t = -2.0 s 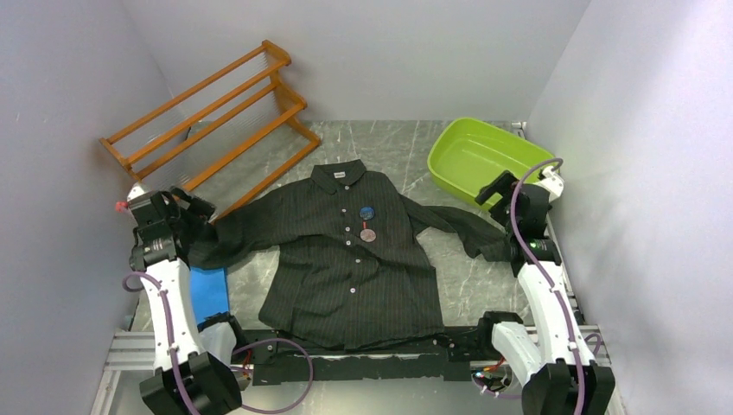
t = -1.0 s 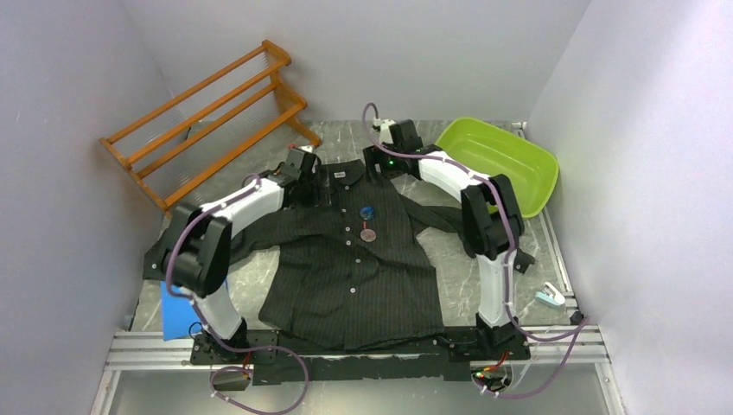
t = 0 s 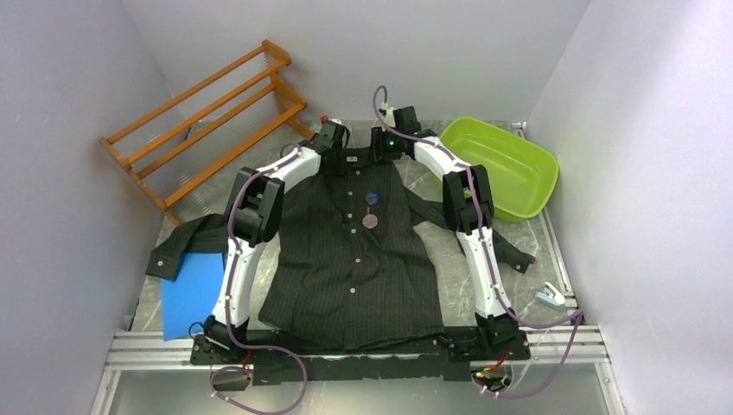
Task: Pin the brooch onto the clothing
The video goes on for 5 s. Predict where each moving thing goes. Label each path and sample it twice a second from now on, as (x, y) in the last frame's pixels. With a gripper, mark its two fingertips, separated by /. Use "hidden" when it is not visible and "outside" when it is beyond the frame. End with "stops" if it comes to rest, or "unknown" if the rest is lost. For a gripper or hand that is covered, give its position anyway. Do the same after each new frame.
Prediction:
robot's left gripper: (322, 170)/(332, 171) (309, 176)/(336, 179) (273, 191)/(303, 188) (240, 240)/(264, 222) (227, 247)/(247, 224) (224, 245)/(232, 233) (224, 244)/(225, 243) (221, 243)/(221, 242) (222, 236)/(237, 211) (284, 256)/(309, 245) (294, 299)/(313, 298)
robot's right gripper: (368, 161)/(379, 160) (370, 162)/(391, 160) (397, 183)/(422, 179) (437, 219)/(462, 222) (446, 221)/(446, 221) (462, 203)/(463, 203) (491, 192)/(491, 192) (486, 179)/(507, 190) (417, 193)/(439, 194) (372, 254)/(393, 245) (376, 300)/(398, 289)

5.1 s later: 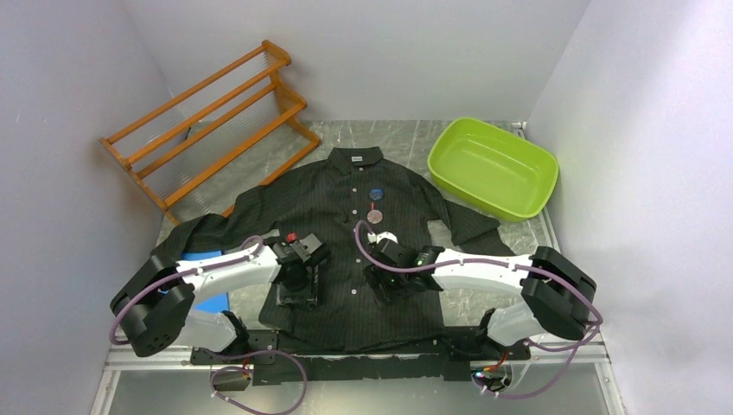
robot's left gripper: (292, 307)/(309, 307) (299, 328)/(303, 328) (285, 328)/(314, 329) (308, 248)/(334, 243) (337, 178)/(344, 178) (337, 169)/(337, 169) (337, 157)/(337, 157) (328, 157)/(344, 159) (308, 159)/(336, 160) (287, 263)/(312, 254) (281, 295)/(307, 281)
robot's right gripper: (377, 301)/(399, 291) (383, 314)/(404, 304) (378, 320)/(402, 309) (367, 235)/(388, 234) (371, 172)/(381, 173) (375, 170)/(377, 170) (379, 157)/(381, 157) (376, 157)/(386, 158) (382, 160)/(401, 158) (394, 246)/(414, 245) (387, 277)/(411, 275)

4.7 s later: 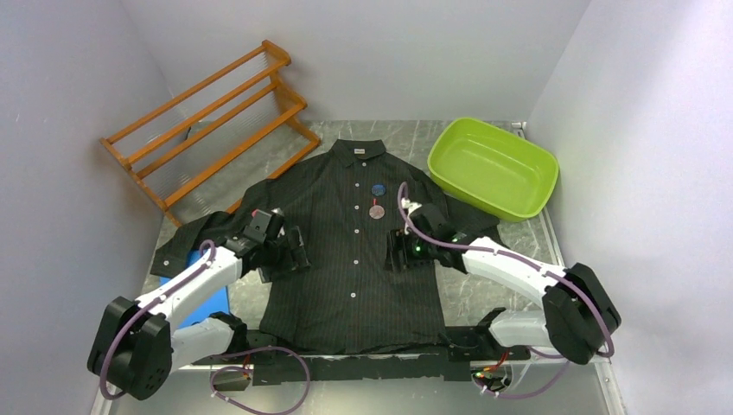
robot's left gripper: (285, 277)/(311, 266) (280, 300)/(306, 286) (275, 318)/(303, 303) (274, 290)/(305, 279) (293, 245)/(321, 241) (273, 227)/(298, 220) (241, 227)/(266, 212) (212, 233)/(239, 216) (217, 226)/(247, 218) (224, 206)/(254, 201) (225, 207)/(255, 203)
robot's right gripper: (385, 267)/(407, 263) (389, 277)/(413, 276) (392, 282)/(416, 282) (386, 277)/(415, 275) (390, 234)/(413, 238) (436, 208)/(456, 218) (447, 213)/(470, 224) (473, 212)/(500, 224) (482, 211)/(511, 223) (482, 206)/(513, 216) (474, 196)/(505, 203)

